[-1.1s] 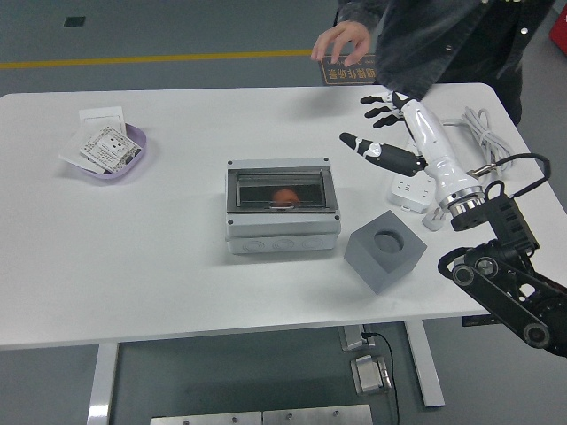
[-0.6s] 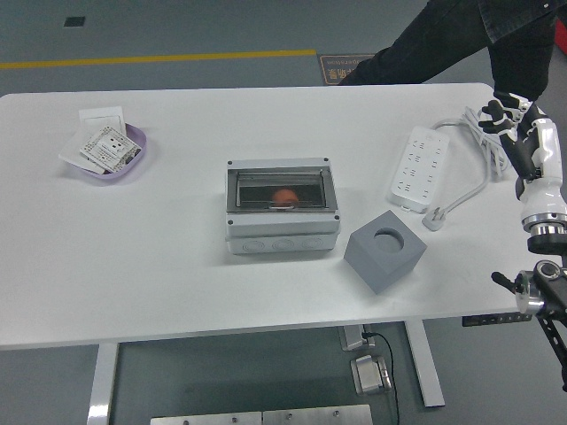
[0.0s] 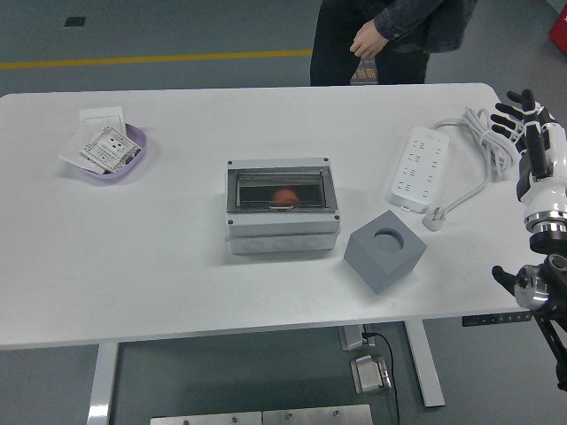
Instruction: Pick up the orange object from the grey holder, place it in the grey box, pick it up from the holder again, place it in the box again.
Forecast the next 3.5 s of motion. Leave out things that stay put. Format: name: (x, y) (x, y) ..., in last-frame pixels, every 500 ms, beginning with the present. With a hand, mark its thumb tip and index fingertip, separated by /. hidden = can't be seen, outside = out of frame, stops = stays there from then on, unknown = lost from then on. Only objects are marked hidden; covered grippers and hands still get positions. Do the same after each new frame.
five-fingered robot hand: (527, 91)/(509, 94) (510, 86)/(493, 89) (502, 86)/(486, 89) (507, 87)/(492, 89) (516, 87)/(500, 88) (535, 84)/(515, 86) (548, 86)/(528, 88) (553, 92)/(531, 95)

